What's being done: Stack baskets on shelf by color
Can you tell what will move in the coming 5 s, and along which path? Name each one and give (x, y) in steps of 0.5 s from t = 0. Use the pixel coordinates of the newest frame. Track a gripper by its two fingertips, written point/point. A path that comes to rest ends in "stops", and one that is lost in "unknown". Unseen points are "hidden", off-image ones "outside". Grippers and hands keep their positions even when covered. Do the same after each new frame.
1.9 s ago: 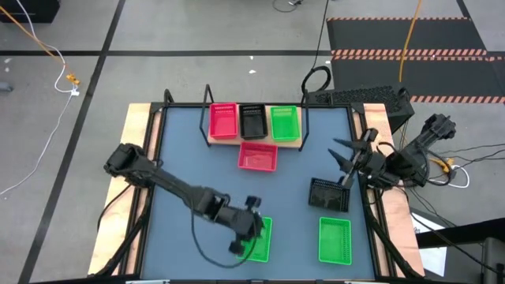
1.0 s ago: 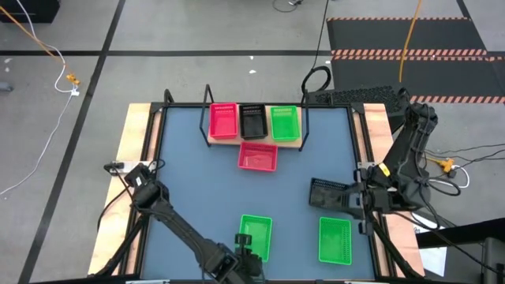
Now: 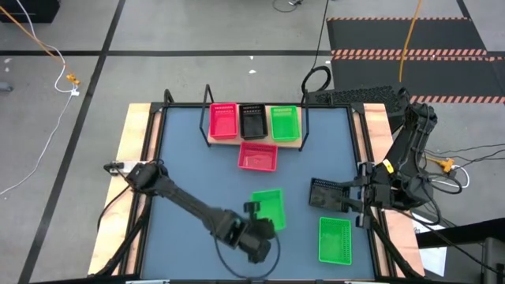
green plastic basket: (268, 210) (274, 173) (280, 136) (285, 107) (284, 112) (284, 116) (284, 118) stops
robot's left gripper: (268, 229)/(268, 229) (290, 157)/(290, 158) (287, 117)/(287, 118) (286, 123)/(286, 124) (284, 127)/(285, 128) (283, 129)/(284, 133) (285, 131)/(285, 136) (283, 131)/(282, 135) (281, 132)/(281, 136) (288, 131)/(288, 132) (273, 141)/(273, 141)
robot's right gripper: (336, 194)/(337, 183) (333, 184)/(335, 175) (331, 168)/(335, 160) (332, 164)/(337, 156) (333, 163)/(338, 155) (334, 161)/(339, 153) stops

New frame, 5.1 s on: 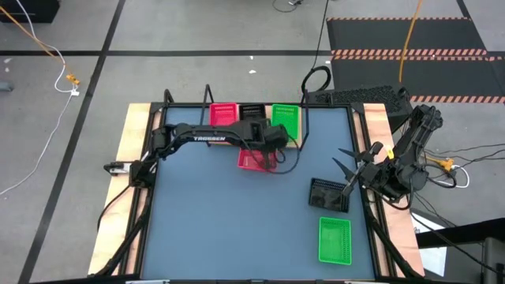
red plastic basket: (257, 156) (257, 156) (257, 156) (257, 156) (257, 157) (252, 164) (247, 170) (239, 152) (233, 114) (225, 112) (223, 115)
robot's left gripper: (273, 144)/(273, 144) (285, 159)/(286, 160) (285, 150)/(288, 153) (275, 153)/(283, 159) (276, 157)/(277, 157) (277, 161)/(277, 162) (266, 184)/(266, 184) (244, 172)/(244, 172) (241, 127)/(241, 128) (230, 125)/(230, 126) (227, 129)/(227, 129)
robot's right gripper: (333, 159)/(338, 151) (333, 159)/(338, 151) (333, 158)/(338, 150) (333, 158)/(338, 150) (333, 158)/(339, 150) (333, 158)/(339, 150) (334, 158)/(339, 150) (332, 164)/(336, 155) (329, 154)/(335, 146) (328, 152)/(333, 144) (327, 145)/(333, 137)

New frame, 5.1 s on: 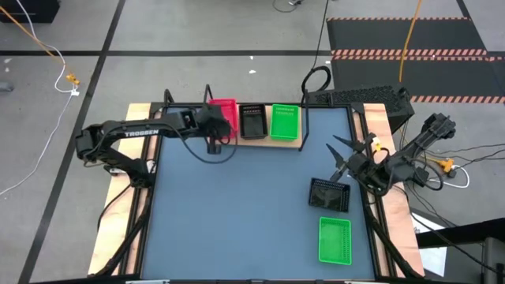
robot's left gripper: (228, 128)/(228, 130) (231, 122)/(231, 128) (236, 128)/(236, 134) (254, 128)/(255, 131) (296, 172)/(295, 177) (313, 194)/(310, 196) (313, 193)/(310, 194) (313, 191)/(310, 193) (317, 185)/(314, 187) (318, 196)/(317, 196) (317, 193)/(317, 194)
robot's right gripper: (327, 144)/(333, 137) (326, 142)/(332, 135) (326, 142)/(332, 135) (326, 142)/(332, 135) (318, 148)/(323, 140) stops

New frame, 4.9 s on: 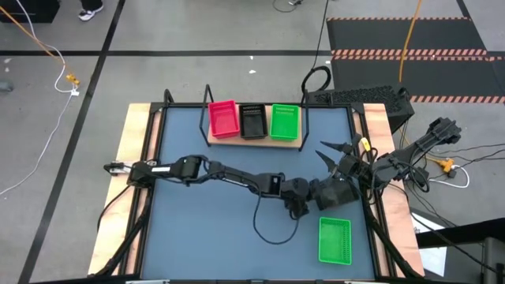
black plastic basket: (335, 192) (314, 182) (294, 172) (269, 142) (253, 116) (251, 114) (251, 118) stops
robot's left gripper: (319, 197)/(318, 197) (307, 187)/(307, 188) (287, 187)/(286, 188) (265, 168)/(265, 168) (255, 125)/(255, 125) (253, 132)/(253, 134) (256, 128)/(257, 136) (253, 130)/(253, 140) (287, 155)/(286, 166) (324, 208)/(320, 219) (337, 231)/(333, 243)
robot's right gripper: (316, 151)/(321, 143) (316, 151)/(321, 143) (317, 149)/(322, 141) (317, 148)/(322, 141) (317, 148)/(322, 141) (317, 148)/(322, 141) (317, 148)/(322, 140) (317, 148)/(322, 140) (317, 149)/(322, 141) (321, 146)/(326, 138) (328, 140)/(334, 133)

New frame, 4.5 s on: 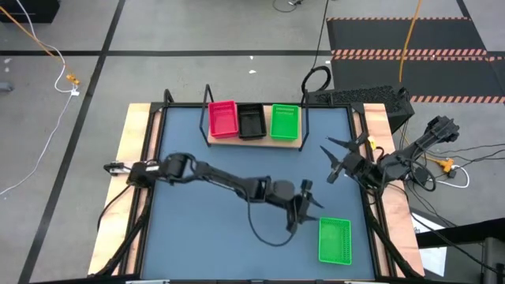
green plastic basket: (335, 241) (335, 241) (335, 241) (335, 241) (338, 242) (339, 241) (323, 231) (306, 221) (298, 217) (305, 222) (315, 215)
robot's left gripper: (324, 208)/(320, 219) (337, 231)/(333, 243) (330, 262)/(327, 275) (329, 256)/(326, 268) (323, 246)/(321, 257) (323, 256)/(323, 257) (306, 234)/(305, 234) (291, 229)/(291, 229) (283, 226)/(282, 226) (295, 234)/(293, 242) (293, 228)/(292, 233)
robot's right gripper: (321, 146)/(326, 138) (328, 140)/(334, 133) (330, 147)/(336, 141) (319, 173)/(324, 165) (325, 178)/(328, 170) stops

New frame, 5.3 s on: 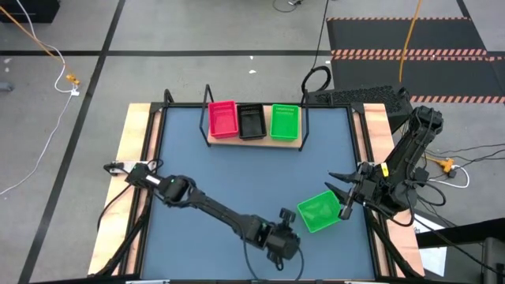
green plastic basket: (321, 211) (321, 211) (317, 212) (317, 212) (317, 213) (318, 211) (315, 201) (305, 174) (294, 137) (290, 125) (287, 115)
robot's left gripper: (295, 234)/(295, 235) (314, 219)/(310, 226) (307, 215)/(303, 223) (308, 220)/(303, 227) (303, 221)/(298, 228) (304, 216)/(299, 223) (303, 215)/(303, 216) (301, 198)/(301, 199) (292, 157)/(292, 157) (288, 120)/(288, 121) (288, 127)/(288, 128)

